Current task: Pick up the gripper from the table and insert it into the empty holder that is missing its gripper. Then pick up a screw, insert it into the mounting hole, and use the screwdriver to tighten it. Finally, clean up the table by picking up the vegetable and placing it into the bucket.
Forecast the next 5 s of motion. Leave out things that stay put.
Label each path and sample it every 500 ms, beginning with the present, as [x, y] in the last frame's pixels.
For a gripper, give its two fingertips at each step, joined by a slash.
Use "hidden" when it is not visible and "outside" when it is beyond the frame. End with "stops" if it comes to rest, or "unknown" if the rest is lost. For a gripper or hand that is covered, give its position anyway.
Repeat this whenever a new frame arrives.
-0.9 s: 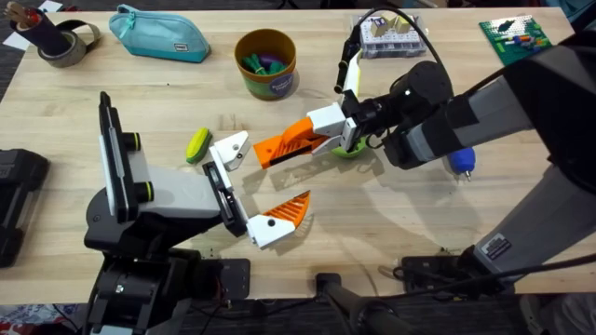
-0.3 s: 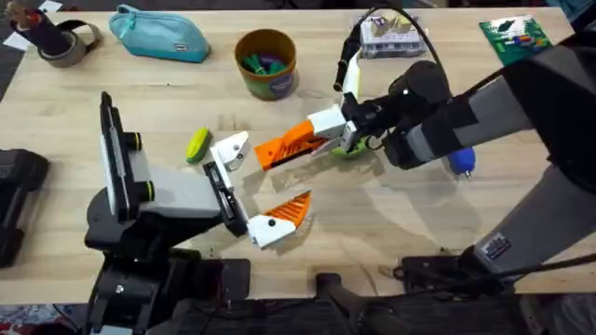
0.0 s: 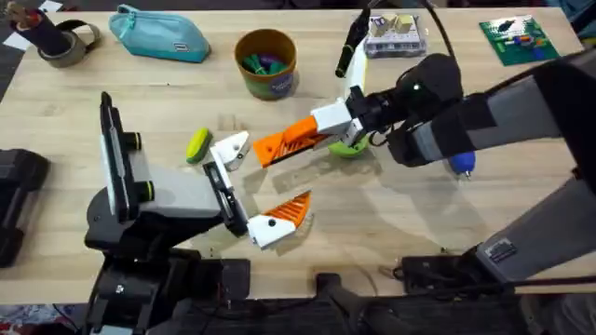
orange gripper finger: [277, 148] [273, 155] [266, 153] [263, 153] [254, 151] stops
robot's right gripper: [288, 141]/[288, 141] [283, 146]/[283, 146] [277, 145]/[277, 145] [273, 145]/[273, 145] [260, 143]/[260, 143] [253, 141]/[253, 141] [251, 141]/[251, 141] [251, 142]/[251, 142] [242, 139]/[251, 157] [246, 135]/[255, 155] [262, 132]/[267, 153]

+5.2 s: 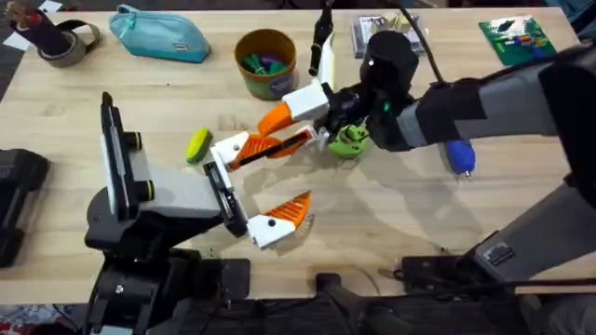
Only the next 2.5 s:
robot's right gripper: [263, 131]/[268, 153] [267, 144]/[268, 147] [267, 145]/[267, 145] [263, 143]/[263, 143] [257, 138]/[262, 153] [255, 132]/[263, 155]

